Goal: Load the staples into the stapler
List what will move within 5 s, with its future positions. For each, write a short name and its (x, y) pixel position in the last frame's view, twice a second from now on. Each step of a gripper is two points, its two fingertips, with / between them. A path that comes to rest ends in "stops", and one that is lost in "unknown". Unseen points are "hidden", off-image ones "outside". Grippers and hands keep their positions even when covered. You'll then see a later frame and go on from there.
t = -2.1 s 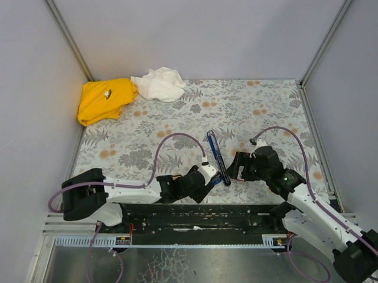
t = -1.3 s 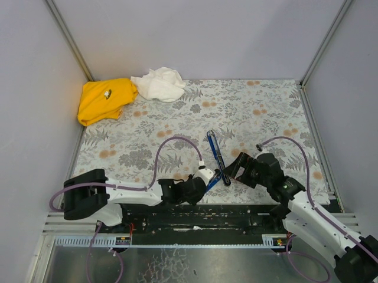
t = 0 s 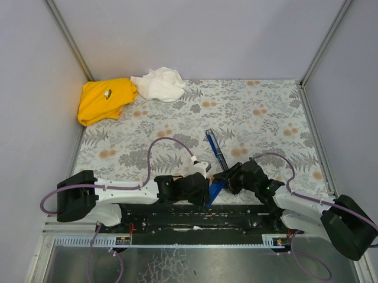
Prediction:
blue stapler with black tip: (216, 190) (204, 176) (191, 162) hidden hidden (165, 144) stops
blue stapler with metal rail: (219, 156) (219, 156) (220, 156) (220, 156) (223, 154) (226, 152) (232, 147) (233, 147) (231, 148) (230, 150) (228, 153)
red and white staple box: hidden hidden hidden (242, 176) (249, 173) (256, 171) (263, 168) stops
robot's left gripper: (207, 200)/(211, 201) (206, 195)/(210, 196) (183, 166)/(187, 166) (162, 154)/(166, 154) (159, 150)/(177, 148) (194, 126)/(211, 130) (217, 132)/(230, 140) (215, 134)/(228, 143) (219, 137)/(231, 148) (231, 140)/(238, 154) (225, 148)/(228, 154)
robot's right gripper: (215, 178)/(219, 184) (215, 171)/(222, 184) (216, 159)/(229, 167) (219, 163)/(237, 164) (222, 171)/(237, 167) (234, 167)/(247, 166) (244, 155)/(259, 156) (243, 151)/(259, 154) (246, 144)/(264, 149) (254, 144)/(271, 152) (250, 150)/(266, 158)

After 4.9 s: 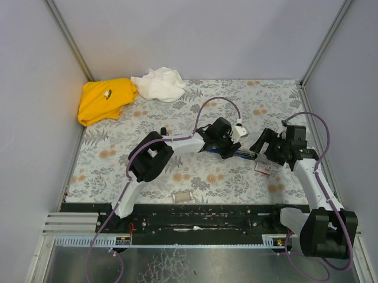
blue stapler with metal rail: (229, 152) (224, 158) (220, 164) (220, 170) (223, 171) (226, 171) (224, 172) (221, 174) stops
robot's left gripper: (226, 146)/(231, 154) (219, 160)/(222, 163) (220, 159)/(223, 161) (225, 163)/(228, 166) (208, 168)/(217, 177) (207, 181)/(210, 184) (209, 180)/(211, 182) (207, 176)/(215, 184) (203, 173)/(214, 184) (210, 178)/(213, 182) (212, 178)/(216, 180)
robot's right gripper: (251, 149)/(267, 157) (245, 150)/(258, 159) (238, 146)/(248, 156) (237, 148)/(240, 150) (240, 145)/(244, 147) (238, 146)/(244, 148) (228, 149)/(238, 151) (225, 149)/(234, 153) (227, 144)/(238, 148) (228, 159)/(239, 165) (224, 168)/(232, 179)

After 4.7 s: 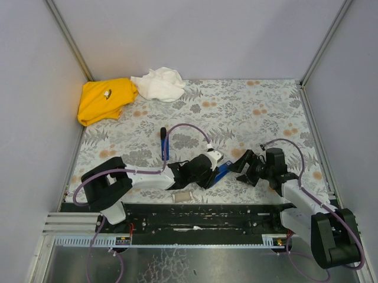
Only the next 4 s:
blue stapler with metal rail: (219, 173) (220, 175) (222, 174) (224, 173) (218, 157) (213, 149) (209, 141) stops
robot's left gripper: (210, 178)/(214, 181) (213, 179)/(218, 181) (216, 182)/(220, 184) (206, 180)/(222, 188) (179, 159)/(198, 162) (160, 151)/(179, 149) (151, 149)/(169, 144) (111, 147)/(125, 134) (110, 145)/(126, 136)
robot's right gripper: (227, 168)/(236, 178) (220, 167)/(227, 179) (212, 175)/(217, 183) (214, 174)/(218, 182) (208, 160)/(215, 165) (201, 149)/(211, 151) (201, 145)/(219, 146) (253, 131)/(271, 136) (264, 144)/(283, 150)

